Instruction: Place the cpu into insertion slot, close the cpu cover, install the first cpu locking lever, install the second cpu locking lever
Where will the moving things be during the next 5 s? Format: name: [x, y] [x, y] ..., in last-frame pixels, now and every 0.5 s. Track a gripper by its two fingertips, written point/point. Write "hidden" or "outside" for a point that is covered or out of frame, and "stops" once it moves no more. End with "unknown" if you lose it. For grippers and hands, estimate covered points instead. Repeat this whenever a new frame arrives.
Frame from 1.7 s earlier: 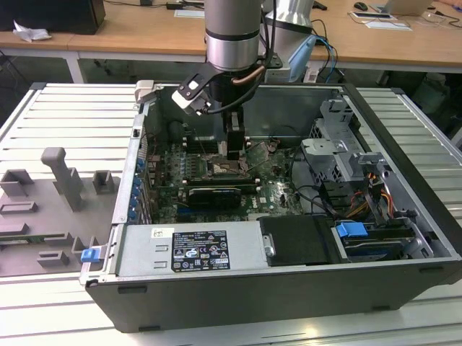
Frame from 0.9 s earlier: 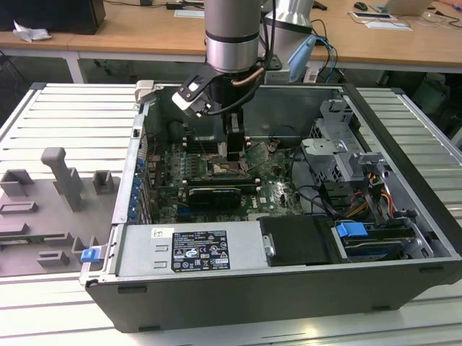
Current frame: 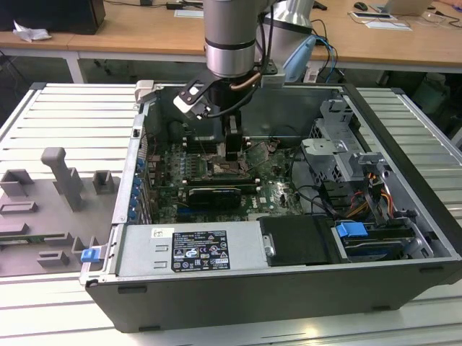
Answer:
gripper: [231, 161]/[229, 146] [231, 162]/[229, 148] [231, 164]/[229, 149] [231, 165]/[228, 151] [230, 166]/[228, 151] [230, 167]/[228, 152] [230, 167]/[228, 152] stops

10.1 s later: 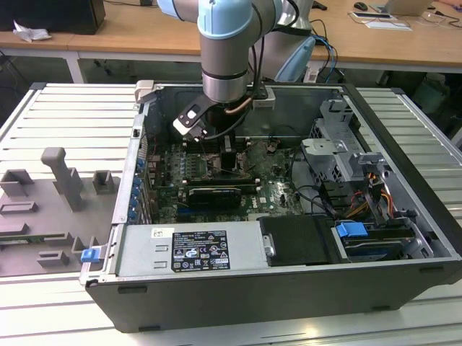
gripper: [227, 175]/[225, 159] [227, 174]/[225, 157] [227, 171]/[225, 155] [227, 166]/[226, 158] [226, 161]/[226, 161] [226, 160]/[226, 160] [226, 160]/[226, 159] [227, 159]/[226, 159] [227, 158]/[227, 157] [227, 155]/[227, 155] [227, 152]/[227, 151]

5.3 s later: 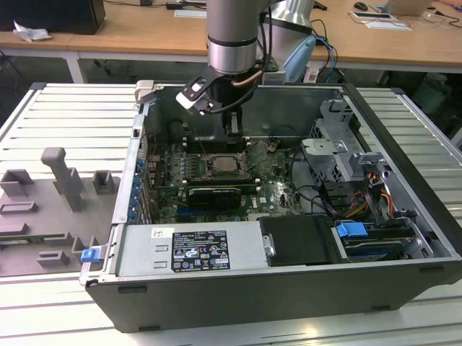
gripper: [229, 151]/[229, 151] [233, 148]/[233, 148] [236, 146]/[236, 146] [239, 145]/[239, 145] [241, 140]/[241, 139] [243, 140]/[243, 139] [255, 141]/[255, 141] [259, 143]/[259, 143] [264, 145]/[263, 144] [268, 146]/[268, 145] [273, 147]/[273, 147]

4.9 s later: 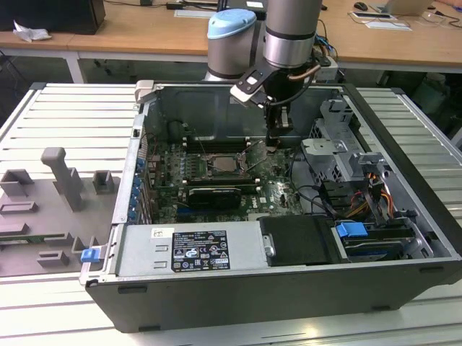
metal CPU socket cover: [255, 156] [255, 156] [255, 156] [255, 156] [254, 155] [253, 154] [252, 154] [250, 153] [248, 153] [245, 152] [243, 151]
gripper: [271, 146]/[271, 146] [274, 148]/[274, 147] [275, 150]/[275, 149] [272, 151]/[272, 151] [271, 151]/[271, 151] [269, 151]/[269, 151] [267, 151]/[267, 151] [265, 151]/[265, 151] [264, 151]/[264, 151] [259, 151]/[259, 151] [255, 151]/[255, 151]

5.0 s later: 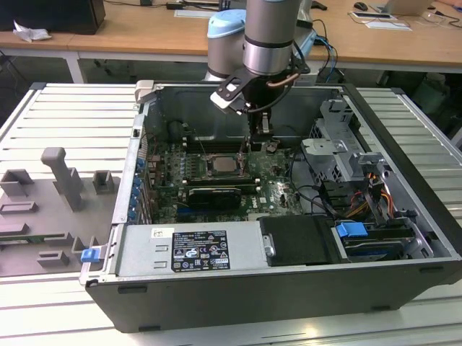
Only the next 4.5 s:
metal CPU socket cover: [243, 151] [236, 153] [230, 156] [227, 161] stops
gripper: [255, 151]/[255, 151] [251, 151]/[251, 151] [248, 151]/[248, 151] [244, 152]/[244, 152] [237, 154]/[237, 154] [233, 155]/[233, 154] [229, 155]/[229, 155] [225, 155]/[225, 155] stops

